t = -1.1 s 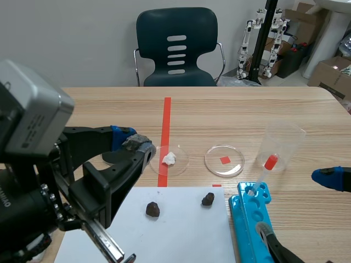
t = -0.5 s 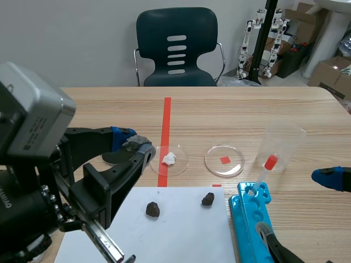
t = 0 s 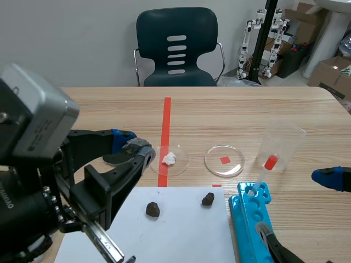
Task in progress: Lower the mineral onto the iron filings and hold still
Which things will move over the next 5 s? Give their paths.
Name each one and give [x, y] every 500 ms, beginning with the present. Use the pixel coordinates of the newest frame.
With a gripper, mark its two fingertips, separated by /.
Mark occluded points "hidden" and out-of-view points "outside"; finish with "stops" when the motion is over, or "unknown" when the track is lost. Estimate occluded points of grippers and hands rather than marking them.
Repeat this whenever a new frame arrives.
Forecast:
gray mineral rock: [137, 146] hidden hidden hidden hidden hidden hidden hidden hidden [120, 124] [128, 157]
robot's left gripper: [134, 143]/[144, 151] [128, 145]/[135, 147] [124, 137]/[130, 137] [118, 139]/[124, 139] [117, 148]/[124, 148] [116, 150]/[122, 150] [116, 150]/[122, 150] [119, 143]/[125, 143] [101, 105]/[109, 105] [124, 130]/[132, 137] [128, 153]/[137, 161]

